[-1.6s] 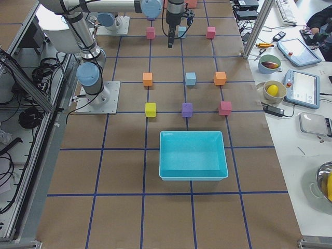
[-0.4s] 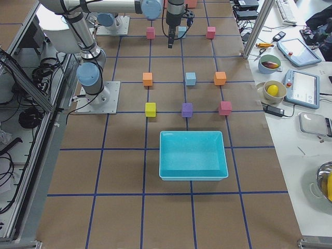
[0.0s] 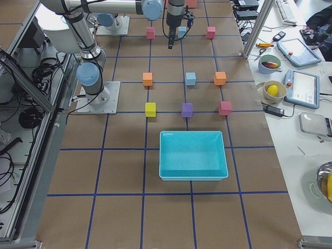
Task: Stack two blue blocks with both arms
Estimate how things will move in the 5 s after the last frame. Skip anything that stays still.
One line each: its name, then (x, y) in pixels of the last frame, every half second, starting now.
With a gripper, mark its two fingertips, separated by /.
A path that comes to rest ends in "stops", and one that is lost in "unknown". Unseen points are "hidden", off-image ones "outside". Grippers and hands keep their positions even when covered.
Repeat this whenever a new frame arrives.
light blue block: (190, 79) (190, 79) (190, 79) (190, 79) (189, 73) (186, 67) (183, 61) (177, 58) (171, 55) stops
light blue block: (182, 32) hidden hidden hidden hidden hidden hidden hidden (187, 20) (188, 17) hidden
left gripper: (170, 49)/(170, 45) (180, 61)/(180, 57) (189, 73)/(189, 68) (192, 81)/(192, 75) (190, 76)/(189, 71) (187, 70)/(187, 65) (184, 64)/(184, 59) (178, 61)/(178, 56) (171, 58)/(171, 53) stops
right gripper: outside outside (188, 24)/(188, 20) (185, 30)/(185, 26) (184, 32)/(184, 28) (183, 33)/(183, 29) (183, 33)/(183, 29) (185, 27)/(185, 23) (188, 22)/(188, 18) (189, 19)/(189, 16) outside

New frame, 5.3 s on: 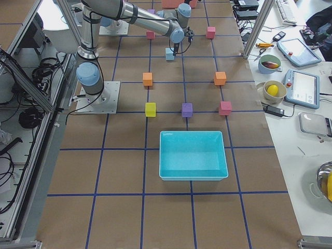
light blue block: hidden hidden (171, 34) (170, 37) (170, 42) (170, 46) stops
left gripper: (174, 56)/(174, 51) (175, 54)/(175, 49) (176, 51)/(176, 47) (176, 50)/(176, 46) stops
right gripper: outside outside (172, 36)/(172, 33) (171, 39)/(171, 36) (171, 44)/(171, 40) (171, 48)/(171, 44) (171, 49)/(171, 45) (171, 50)/(171, 46) (171, 51)/(171, 46) outside outside

